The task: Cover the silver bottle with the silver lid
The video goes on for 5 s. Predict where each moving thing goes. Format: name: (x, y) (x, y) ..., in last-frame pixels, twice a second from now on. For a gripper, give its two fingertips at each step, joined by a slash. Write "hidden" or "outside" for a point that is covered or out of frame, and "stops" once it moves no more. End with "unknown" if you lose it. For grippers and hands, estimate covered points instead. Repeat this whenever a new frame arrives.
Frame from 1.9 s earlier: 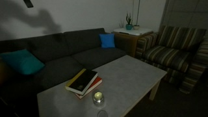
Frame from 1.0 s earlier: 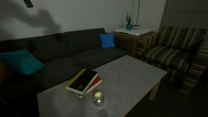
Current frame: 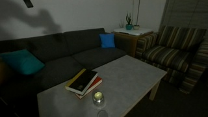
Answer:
gripper: outside/(32, 6) outside/(33, 6) (45, 12)/(41, 19) (69, 45)/(59, 44) (69, 48)/(58, 47) (81, 77)/(64, 73) (84, 86)/(66, 79) (88, 96)/(72, 89) outside/(77, 107) (94, 115)/(80, 105) outside/(84, 112)

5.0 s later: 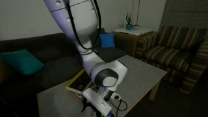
gripper: outside/(84, 112) outside/(86, 111) outside/(90, 113) outside/(94, 114) outside/(96, 113) outside/(96, 112) outside/(98, 111) outside/(99, 110) outside/(100, 109) outside/(103, 106) outside/(103, 106)

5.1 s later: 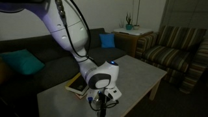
round silver lid: (102, 115) (102, 115) (102, 115) (102, 115) (102, 115) (102, 115) (102, 115) (102, 115) (99, 116) (97, 116) hidden
gripper: outside/(103, 106) outside/(103, 106) outside/(102, 106) outside/(102, 107) (103, 116)/(102, 107) (103, 116)/(102, 107) (103, 116)/(102, 107) outside/(102, 108) outside/(101, 112) outside/(99, 110) outside/(98, 112)

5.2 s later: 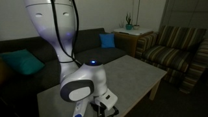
round silver lid: hidden (114, 113) (116, 104) (110, 98) (104, 92) (102, 93) (104, 97) (104, 98) (103, 93) (102, 89) (100, 87)
gripper: outside/(102, 116) (117, 115)/(114, 107) (120, 104)/(115, 99) (119, 94)/(112, 91) (109, 88)/(101, 87) (106, 95)/(98, 93) (109, 99)/(101, 96) (109, 99)/(101, 96) (110, 98)/(102, 96) (109, 89)/(100, 90) (104, 85)/(95, 87)

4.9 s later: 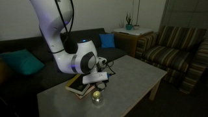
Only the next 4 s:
round silver lid: (101, 86) (98, 89) (97, 90) (97, 90) (97, 91) (97, 92) (97, 93) stops
gripper: (105, 85)/(97, 87) (102, 89)/(93, 90) (102, 92)/(93, 91) (104, 91)/(96, 90) (102, 93)/(94, 92) (102, 94)/(94, 93) (104, 95)/(93, 93) (104, 95)/(94, 92) (102, 93)/(91, 91)

